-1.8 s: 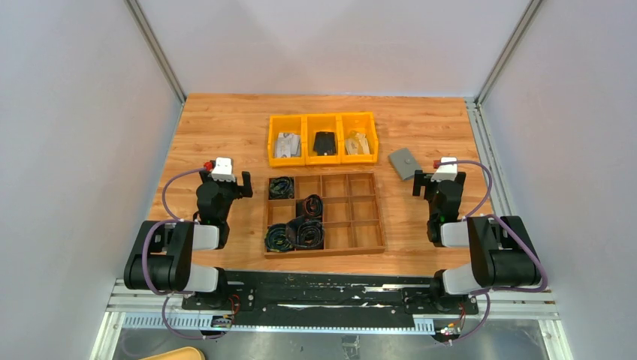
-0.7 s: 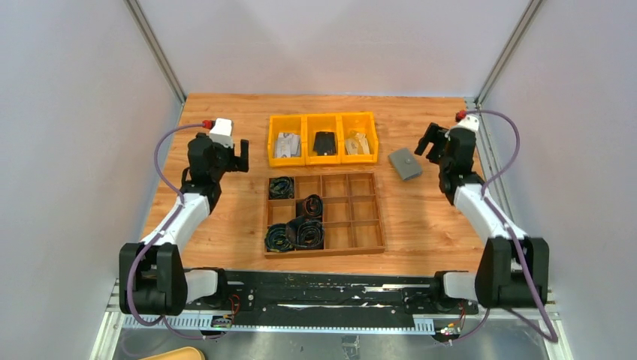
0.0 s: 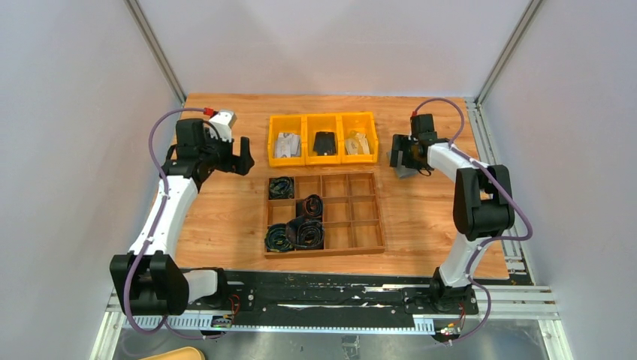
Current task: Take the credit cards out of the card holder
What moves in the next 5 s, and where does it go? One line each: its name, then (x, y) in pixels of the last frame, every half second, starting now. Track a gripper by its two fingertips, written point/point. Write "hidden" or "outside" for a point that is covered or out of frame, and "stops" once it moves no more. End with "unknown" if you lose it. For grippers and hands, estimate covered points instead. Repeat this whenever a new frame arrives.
grey card holder: (405, 163) (405, 163) (405, 163) (405, 164) (406, 168) (407, 175) (354, 159) (304, 152) (292, 155) (286, 162) (282, 165)
robot's left gripper: (227, 154)/(253, 161) (233, 152)/(257, 161) (234, 148)/(258, 159) (234, 144)/(258, 156) (236, 145)/(259, 157) (236, 143)/(260, 151) (261, 151)/(282, 156) (281, 164)/(297, 165) (285, 154)/(292, 155) (278, 156)/(282, 156) (275, 159)/(279, 160)
robot's right gripper: (394, 165)/(419, 168) (395, 170)/(420, 168) (390, 161)/(416, 157) (391, 164)/(416, 162) (391, 168)/(416, 168) (396, 180)/(416, 181) (360, 163)/(379, 161) (300, 171)/(317, 162) (288, 173)/(306, 162) (293, 164)/(315, 153) (289, 160)/(306, 152)

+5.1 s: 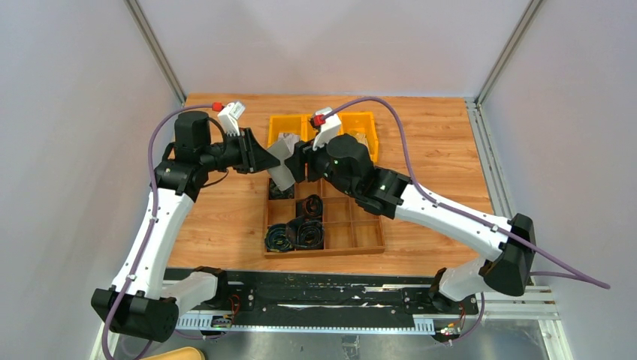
robot's right gripper: (286, 160)/(303, 152) (281, 161)/(297, 153) (285, 166)/(301, 157) (284, 163)/(295, 157) (288, 158)/(288, 158) (298, 151)/(298, 151) (305, 148)/(330, 141) (300, 177)/(315, 169) (296, 163)/(302, 160) (301, 151)/(302, 151) (299, 150)/(299, 150)

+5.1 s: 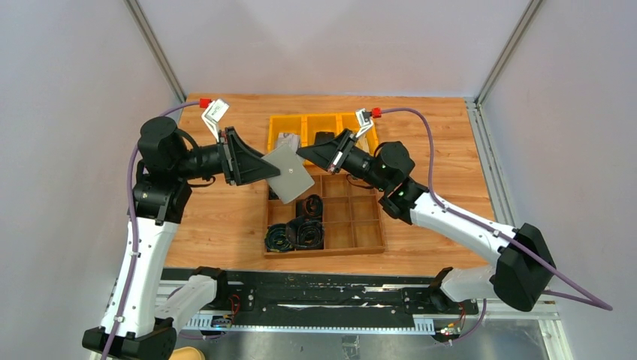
grey card holder: (288, 174) (300, 185) (296, 210) (297, 203) (292, 206) (277, 225) (280, 212) (279, 202) (278, 199) stops
robot's left gripper: (278, 167)/(279, 169) (275, 172)/(279, 185) (271, 182)/(276, 205) (271, 187)/(277, 216) (271, 195)/(274, 221) (273, 201)/(274, 223) (273, 207)/(273, 208) (272, 196)/(272, 197) stops
robot's right gripper: (299, 149)/(299, 149) (295, 149)/(295, 149) (299, 162)/(299, 162) (290, 168)/(290, 168) (267, 188)/(267, 188) (264, 187)/(264, 187) (262, 184)/(263, 182) (302, 216)/(304, 194) (304, 224)/(307, 203) (296, 213)/(300, 194) (284, 205)/(288, 183)

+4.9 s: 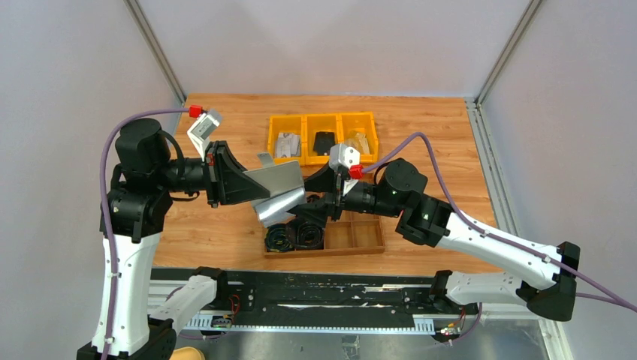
grey card holder: (276, 193) (280, 200) (288, 201) (286, 205) (280, 203) (280, 206) (281, 210) (285, 205) (286, 193) (277, 178) (277, 171)
white credit card: hidden (286, 219) (292, 218) (291, 225) (286, 220) (285, 221) (285, 225) (287, 219) (284, 206) (267, 190) (265, 181)
robot's left gripper: (270, 192)/(270, 192) (273, 194)/(273, 194) (273, 182)/(273, 199) (268, 196)/(268, 220) (267, 193)/(267, 194) (273, 186)/(273, 186) (274, 205)/(274, 205) (272, 198)/(273, 215) (272, 191)/(277, 209) (272, 181)/(271, 194) (268, 177)/(269, 186)
robot's right gripper: (286, 207)/(290, 187) (284, 192)/(284, 192) (299, 192)/(299, 191) (286, 200)/(286, 200) (280, 203)/(282, 200) (284, 209)/(290, 193) (277, 204)/(279, 182) (278, 203)/(278, 203) (286, 184)/(286, 183) (283, 168)/(283, 168) (288, 157)/(288, 157)

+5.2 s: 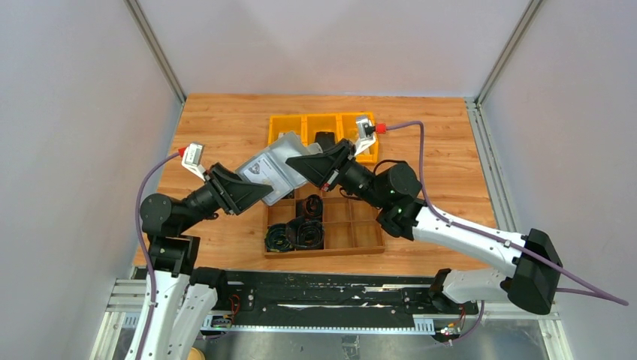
grey card holder: (277, 168) (280, 174) (279, 183) (278, 189) (276, 190) (278, 192) (285, 192) (289, 191) (284, 182) (277, 178) (279, 181)
white credit card: (265, 177) (266, 179) (265, 185) (263, 190) (262, 190) (265, 191) (270, 190) (275, 190) (270, 181) stops
robot's left gripper: (270, 180)/(271, 184) (270, 182)/(272, 183) (267, 193)/(270, 195) (262, 194)/(266, 197) (261, 194)/(265, 197) (266, 194)/(271, 200) (270, 190)/(275, 199) (274, 197)/(276, 201) (271, 188)/(273, 190) (260, 182)/(264, 184) (266, 189)/(269, 192)
robot's right gripper: (287, 158)/(287, 158) (292, 168)/(294, 167) (285, 179)/(292, 173) (286, 188)/(296, 181) (284, 188)/(294, 183) (291, 195)/(292, 194) (295, 195)/(296, 195) (298, 195)/(298, 194) (312, 174)/(321, 168) (289, 172)/(301, 164) (276, 191)/(286, 187)

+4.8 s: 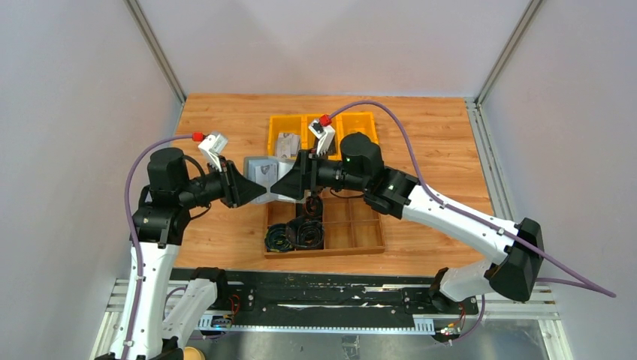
grey card holder: (277, 180) (282, 182) (285, 186) (291, 189) (291, 186) (290, 180) (287, 174) (269, 177) (265, 185) (268, 186) (272, 188)
white credit card: (265, 179) (270, 181) (274, 185) (282, 188) (285, 186) (285, 180) (311, 171) (326, 123) (292, 140) (289, 145) (289, 146)
robot's left gripper: (262, 186)/(266, 188) (269, 188)/(271, 191) (272, 192)/(275, 201) (274, 195)/(274, 198) (274, 192)/(275, 194) (274, 187)/(274, 189) (272, 180)/(273, 182) (252, 182)/(256, 185) (247, 189)/(252, 192) (252, 191)/(256, 195) (254, 190)/(258, 194)
robot's right gripper: (271, 189)/(283, 184) (277, 190)/(282, 188) (284, 193)/(284, 193) (292, 197)/(292, 197) (294, 197)/(295, 196) (291, 190)/(291, 190) (317, 180)/(317, 180) (329, 130)/(329, 130) (293, 142)/(293, 142) (284, 142)/(288, 143) (275, 120)/(290, 123)

